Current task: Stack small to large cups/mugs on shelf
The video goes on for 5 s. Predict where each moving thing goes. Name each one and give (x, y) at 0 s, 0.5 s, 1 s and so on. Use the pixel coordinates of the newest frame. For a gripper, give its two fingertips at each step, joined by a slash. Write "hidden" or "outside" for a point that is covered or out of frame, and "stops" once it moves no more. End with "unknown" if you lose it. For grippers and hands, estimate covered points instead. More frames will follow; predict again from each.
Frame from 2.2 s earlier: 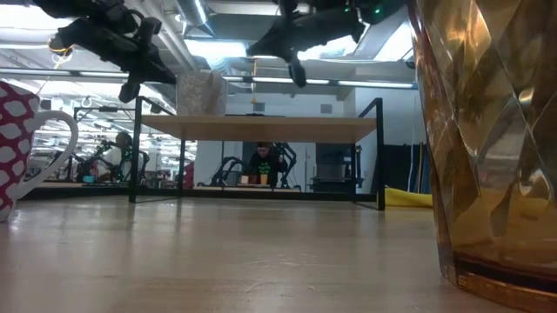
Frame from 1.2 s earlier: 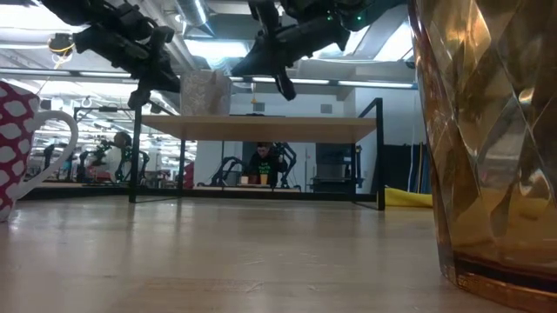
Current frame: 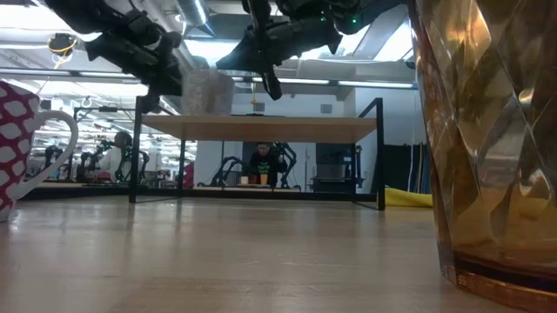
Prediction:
robot's left gripper: (196, 95)/(196, 95) (200, 98)/(200, 98) (206, 91)/(206, 91) (207, 91)/(207, 91) (203, 84)/(203, 84) (200, 84)/(200, 84) (206, 77)/(206, 77) (204, 82)/(204, 82) (200, 92)/(200, 92) (203, 90)/(203, 89) (195, 72)/(195, 71)
robot's right gripper: (215, 62)/(215, 62) (208, 66)/(208, 66) (207, 65)/(207, 65) (207, 65)/(207, 66) (210, 67)/(210, 68) (211, 69)/(211, 69) (213, 71)/(213, 72) (212, 66)/(212, 67) (212, 66)/(212, 67) (209, 62)/(209, 62) (205, 19)/(204, 22)

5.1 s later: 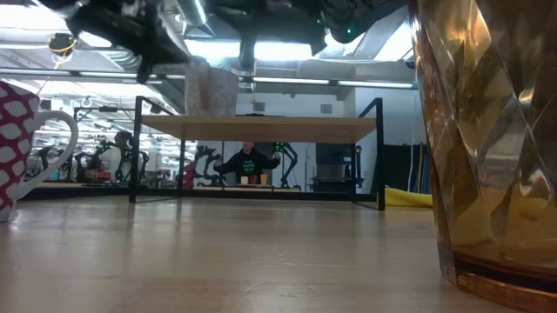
robot's left gripper: (190, 60)/(190, 60) outside outside outside outside outside outside outside outside outside outside
robot's right gripper: outside/(206, 1) outside outside outside outside outside outside outside outside outside outside

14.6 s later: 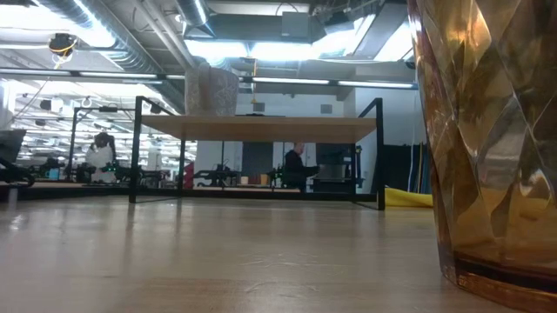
red and white lattice mug: hidden (52, 17) (213, 19) (264, 46) (265, 76) (265, 89) stops
robot's left gripper: outside outside (193, 5)/(194, 4) (249, 48)/(250, 47) (249, 74)/(249, 73) (248, 87)/(249, 86) (248, 86)/(249, 85) (248, 83)/(249, 82) (247, 87)/(248, 87) (249, 85)/(252, 84) (248, 84)/(251, 82)

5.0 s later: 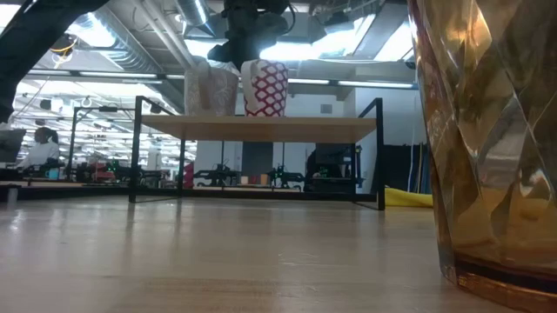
robot's left gripper: (248, 84)/(251, 82) (248, 78)/(251, 77) (244, 66)/(247, 64) outside (227, 35)/(227, 35) (219, 60)/(219, 60) (225, 51)/(225, 51) (240, 57)/(240, 57) (242, 74)/(242, 74) (243, 76)/(243, 76) outside

